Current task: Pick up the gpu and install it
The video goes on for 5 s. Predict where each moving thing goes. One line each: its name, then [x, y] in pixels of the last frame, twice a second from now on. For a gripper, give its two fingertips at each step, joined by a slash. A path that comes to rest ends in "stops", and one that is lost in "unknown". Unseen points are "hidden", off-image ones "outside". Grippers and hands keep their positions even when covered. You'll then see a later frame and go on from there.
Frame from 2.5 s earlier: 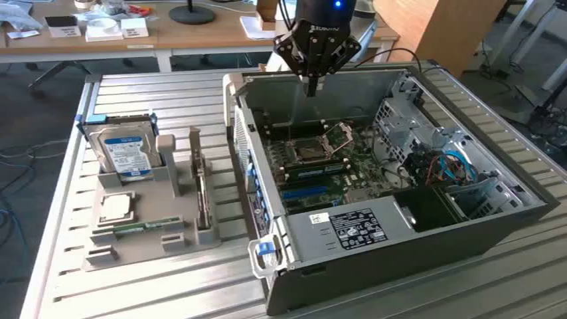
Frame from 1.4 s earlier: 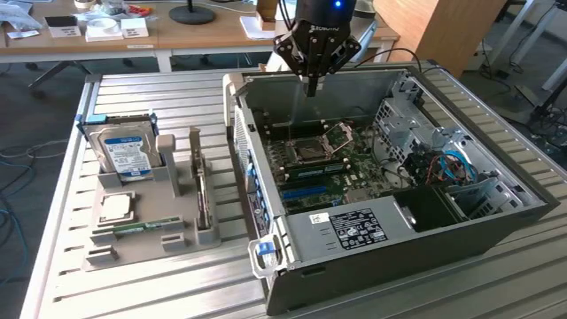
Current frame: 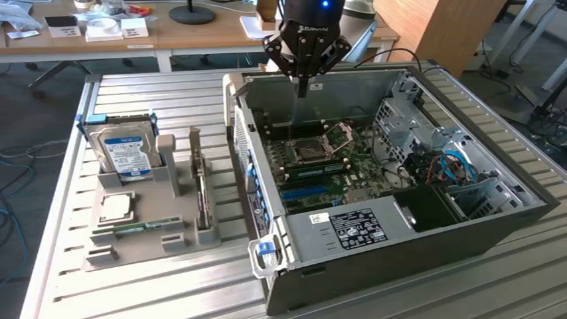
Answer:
gripper: [299, 95]/[299, 95] [298, 96]/[297, 96] [293, 96]/[293, 96] [288, 97]/[288, 97] [283, 97]/[283, 97] [276, 98]/[276, 98] [267, 99]/[267, 99] [255, 100]/[255, 100] [242, 101]/[242, 101] [229, 103]/[229, 103] [224, 104]/[223, 104]

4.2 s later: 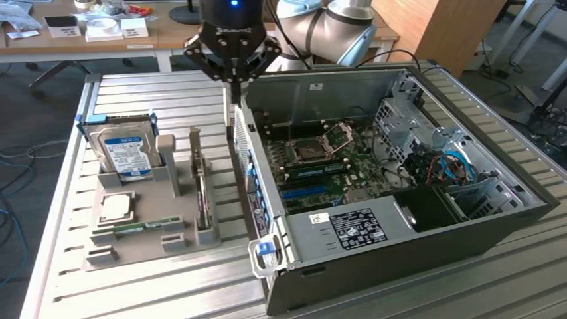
gripper: [237, 102]/[236, 102] [225, 103]/[225, 103] [224, 104]/[223, 104] [223, 104]/[223, 104] [221, 104]/[221, 104] [217, 104]/[217, 104] [214, 104]/[214, 105] [211, 105]/[211, 105] [203, 106]/[203, 106] [197, 107]/[197, 107] [194, 107]/[194, 107]

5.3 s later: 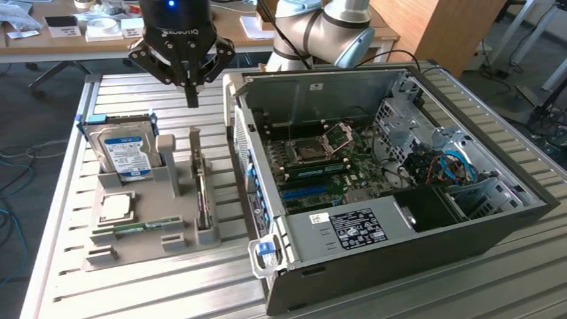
gripper: [194, 107]/[194, 107] [194, 109]/[194, 109] [195, 113]/[195, 113] [196, 118]/[195, 118] [196, 123]/[196, 123] [196, 125]/[196, 125] [197, 128]/[196, 128] [196, 128]/[196, 128] [188, 129]/[188, 129] [185, 130]/[184, 130] [184, 130]/[183, 130]

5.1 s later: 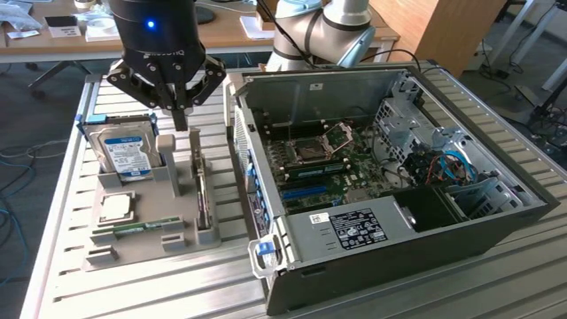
gripper: [184, 130]/[183, 130] [184, 130]/[183, 130] [186, 131]/[181, 131] [193, 130]/[174, 132] [194, 131]/[174, 133] [194, 136]/[175, 138] [195, 140]/[176, 142] [196, 145]/[177, 146] [196, 148]/[178, 150] [196, 149]/[178, 150] [197, 153]/[179, 155]

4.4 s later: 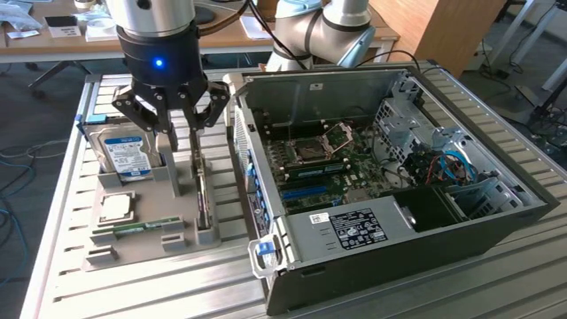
gripper: [196, 148]/[178, 150] [197, 152]/[179, 154] [201, 154]/[183, 156] [205, 157]/[187, 158] [208, 160]/[190, 162] [208, 164]/[191, 166] [208, 164]/[191, 166] [211, 164]/[189, 166] [211, 166]/[189, 169] [212, 170]/[190, 172] [212, 173]/[191, 176]

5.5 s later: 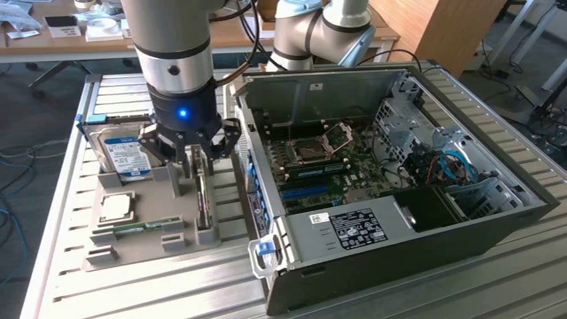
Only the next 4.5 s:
gripper: [212, 174]/[191, 176] [212, 177]/[191, 179] [213, 181]/[192, 183] [213, 184]/[193, 186] [213, 186]/[193, 188] [213, 186]/[193, 189] [213, 188]/[193, 191] stops

